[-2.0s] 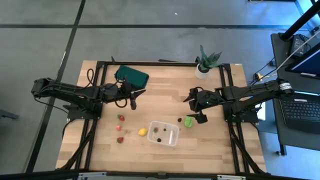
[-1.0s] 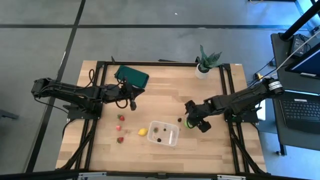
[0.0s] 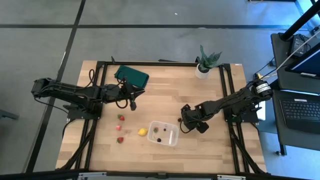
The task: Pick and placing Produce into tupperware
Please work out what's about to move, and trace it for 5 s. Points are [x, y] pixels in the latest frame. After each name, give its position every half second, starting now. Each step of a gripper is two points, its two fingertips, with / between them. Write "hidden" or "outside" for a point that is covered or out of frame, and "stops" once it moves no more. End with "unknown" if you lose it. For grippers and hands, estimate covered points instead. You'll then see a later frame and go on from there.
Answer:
blackberry: [159, 140] [159, 140] [159, 140] [159, 140] [159, 140] [159, 140] [159, 140] [159, 139] [156, 137] [153, 134] [153, 134]
robot's right gripper: [193, 126]/[185, 117] [193, 126]/[186, 118] [191, 126]/[184, 118] [190, 126]/[185, 119] [190, 125]/[185, 119] [184, 125]/[181, 118] [164, 129]/[161, 120] [162, 139]/[160, 130] [163, 139]/[160, 131] [173, 124]/[171, 117] [180, 116]/[178, 109]

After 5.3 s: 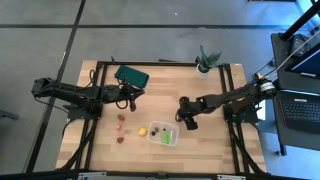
robot's right gripper: [181, 121]/[179, 114] [180, 122]/[179, 115] [180, 122]/[178, 116] [180, 123]/[179, 117] [180, 122]/[179, 119] [180, 122]/[179, 119] [181, 119]/[180, 116] [169, 122]/[168, 119] [168, 131]/[167, 128] [169, 135]/[168, 131] [171, 132]/[169, 126]

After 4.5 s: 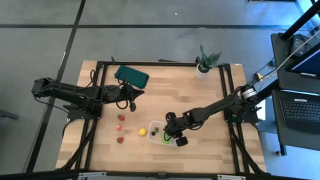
robot's left gripper: [145, 92]/[145, 92] [144, 91]/[145, 93] [143, 87]/[146, 96] [143, 87]/[147, 97] [143, 87]/[147, 97] [143, 87]/[147, 97] [143, 87]/[147, 97] [145, 91]/[147, 103] [140, 111]/[142, 121] [139, 124]/[141, 134] [140, 126]/[142, 135]
robot's right gripper: [169, 135]/[168, 131] [171, 132]/[169, 126] [179, 117]/[177, 110] [194, 109]/[193, 102] [195, 99]/[196, 93] [198, 87]/[200, 82] [203, 84]/[206, 79] [204, 87]/[206, 82] stops

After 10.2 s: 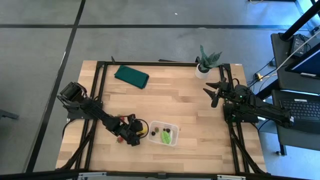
yellow lemon: [142, 130] [142, 130] [142, 129] [142, 125] [147, 117] [153, 115] [160, 121] [162, 130] hidden hidden [161, 134]
robot's left gripper: [143, 126]/[144, 134] [143, 126]/[144, 133] [143, 125]/[145, 132] [144, 122]/[146, 128] [145, 113]/[145, 120] [154, 107]/[153, 115] [162, 115]/[160, 123] [162, 125]/[160, 132] [159, 130]/[156, 136] [159, 129]/[156, 136] [159, 121]/[156, 129]

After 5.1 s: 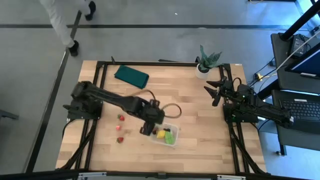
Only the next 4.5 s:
robot's left gripper: [158, 117]/[155, 125] [141, 97]/[139, 109] [133, 95]/[131, 107] [126, 105]/[124, 115] [125, 111]/[122, 121] [125, 114]/[122, 123] [122, 115]/[119, 123] [124, 116]/[121, 122] [123, 117]/[122, 121] [133, 116]/[132, 120]

